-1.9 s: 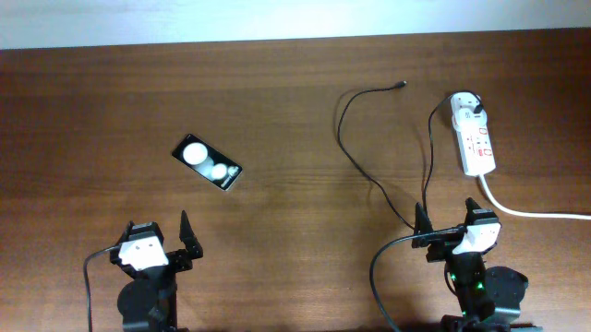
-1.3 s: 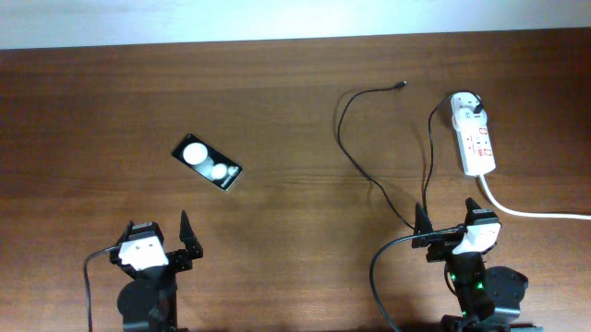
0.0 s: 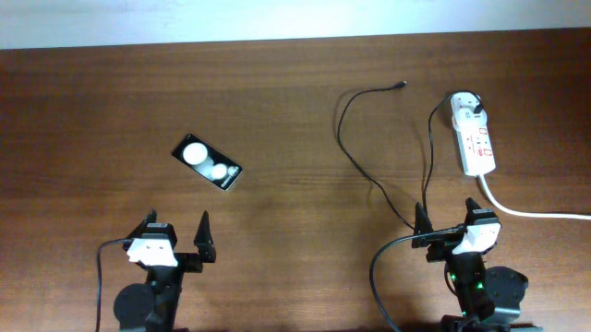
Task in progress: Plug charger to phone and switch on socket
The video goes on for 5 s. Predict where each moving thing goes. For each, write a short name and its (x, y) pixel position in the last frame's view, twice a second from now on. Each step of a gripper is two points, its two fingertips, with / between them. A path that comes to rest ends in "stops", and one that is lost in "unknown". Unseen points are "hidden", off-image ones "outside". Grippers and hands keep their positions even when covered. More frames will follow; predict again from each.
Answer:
robot's left gripper: (156, 212)/(205, 213) (168, 197)/(216, 204) (178, 198)/(224, 210) (179, 199)/(224, 210) (184, 219)/(223, 208) (175, 222)/(216, 211) (173, 192)/(213, 173) (190, 198)/(227, 179) (194, 204)/(229, 183) (195, 203)/(228, 180) (197, 195)/(227, 168)

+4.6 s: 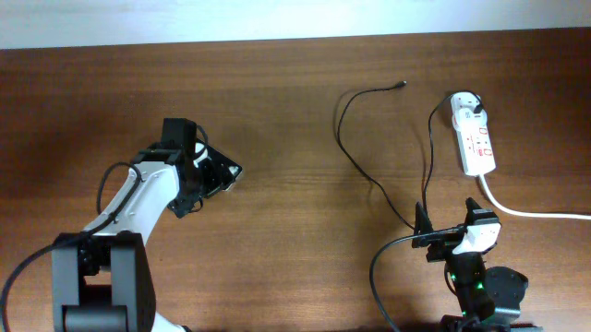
black smartphone: (207, 162) (207, 162) (207, 162) (207, 162) (207, 162) (207, 164) (207, 167) (206, 167) (204, 165) (199, 160) (219, 180)
robot's left gripper: (195, 203)/(228, 180) (198, 189)/(227, 161) (186, 160)/(215, 130) (197, 175)/(226, 148) (194, 172)/(224, 146) (195, 169)/(218, 152) (193, 170)/(228, 152) (193, 174)/(227, 156) (195, 173)/(221, 158) (183, 165)/(212, 147) (129, 232)/(166, 210)

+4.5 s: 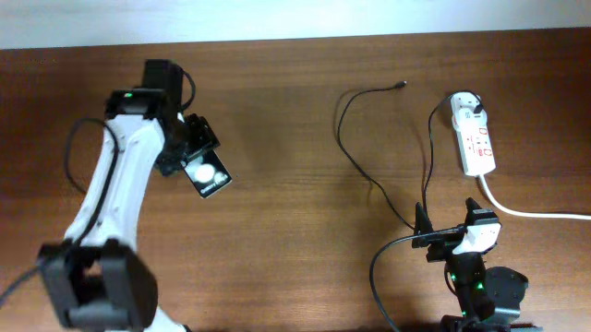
black smartphone: (199, 160) (219, 180) (240, 199) (256, 211) (262, 208) (264, 206) (266, 206) (267, 206) (268, 207) (270, 203) (280, 188)
robot's left gripper: (183, 165)/(212, 147) (129, 232)/(166, 210) (212, 218)/(233, 196) (247, 220)/(262, 195) (254, 217)/(268, 192) (255, 214)/(269, 190) (257, 215)/(271, 191) (259, 216)/(272, 192) (261, 216)/(274, 191) (247, 209)/(262, 179) (219, 249)/(225, 238)
robot's right gripper: (419, 204)/(466, 199) (419, 204)/(466, 199) (419, 204)/(466, 199) (371, 254)/(380, 239) (379, 238)/(389, 226) (364, 210)/(393, 206) (312, 226)/(346, 226) (264, 227)/(301, 224) (273, 216)/(274, 216) (274, 214)/(275, 214) (290, 197)/(291, 197)

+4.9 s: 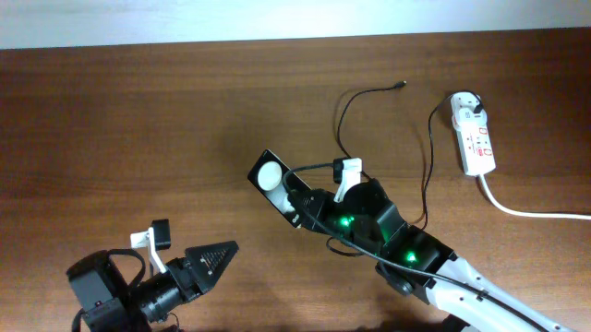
black smartphone: (281, 188) (275, 189) (270, 189) (264, 190) (256, 191) (248, 191) (241, 192) (242, 193) (243, 193) (245, 194) (263, 190)
black charger cable: (395, 155) (395, 155) (395, 155) (395, 155) (395, 155) (395, 155) (401, 159) (427, 182) (438, 191) (438, 193) (423, 217)
robot's left gripper: (222, 253)/(235, 246) (231, 212)/(232, 191) (271, 199)/(265, 173) (268, 188)/(267, 185) (262, 213)/(262, 212) (252, 190)/(253, 189) (242, 189)/(242, 189) (241, 189)/(241, 188) (245, 190)/(245, 190) (245, 190)/(245, 190) (270, 180)/(270, 180)
robot's right gripper: (291, 196)/(291, 196) (296, 194)/(297, 194) (278, 197)/(278, 198) (273, 196)/(274, 197) (296, 209)/(324, 232) (380, 110)/(410, 136) (366, 80)/(377, 99) (354, 172)/(355, 172) (348, 160)/(367, 160) (354, 163)/(359, 163) (364, 206)/(365, 206)

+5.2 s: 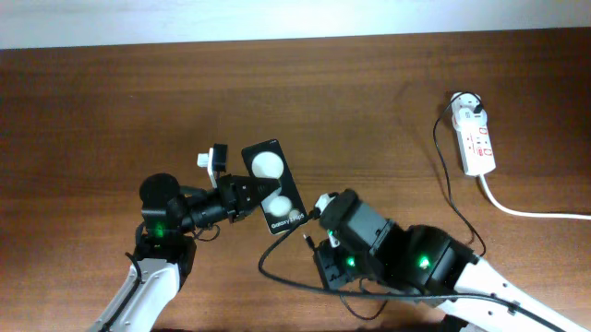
black charger cable: (412, 231) (408, 232) (404, 232) stops
robot's right gripper: (316, 258)/(316, 258) (298, 261)/(298, 261) (297, 259)/(297, 259) (298, 256)/(299, 256) (298, 256)/(298, 256) (294, 256)/(294, 256) stops

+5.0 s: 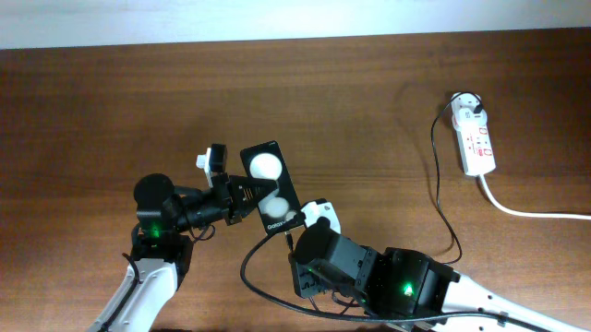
black smartphone: (272, 188) (272, 189) (272, 189) (281, 190) (304, 160) (313, 144) (306, 153) stops
black charger cable: (400, 232) (399, 232) (398, 231) (397, 231) (395, 221) (394, 215) stops
robot's left gripper: (275, 186)/(275, 186) (275, 187)/(275, 187) (276, 188)/(276, 188) (291, 198)/(291, 198) (286, 152)/(286, 152) (313, 152)/(313, 152) (301, 153)/(309, 151) (263, 152)/(298, 147) (138, 160)/(187, 144) (132, 251)/(184, 243) (153, 322)/(204, 321)
robot's right gripper: (291, 257)/(292, 257) (291, 255)/(291, 255) (286, 255)/(292, 252) (278, 259)/(301, 250) (337, 284)/(382, 264) (312, 279)/(359, 261) (338, 273)/(384, 254) (358, 282)/(404, 262) (359, 283)/(405, 262) (363, 273)/(411, 255) (413, 196)/(414, 196)

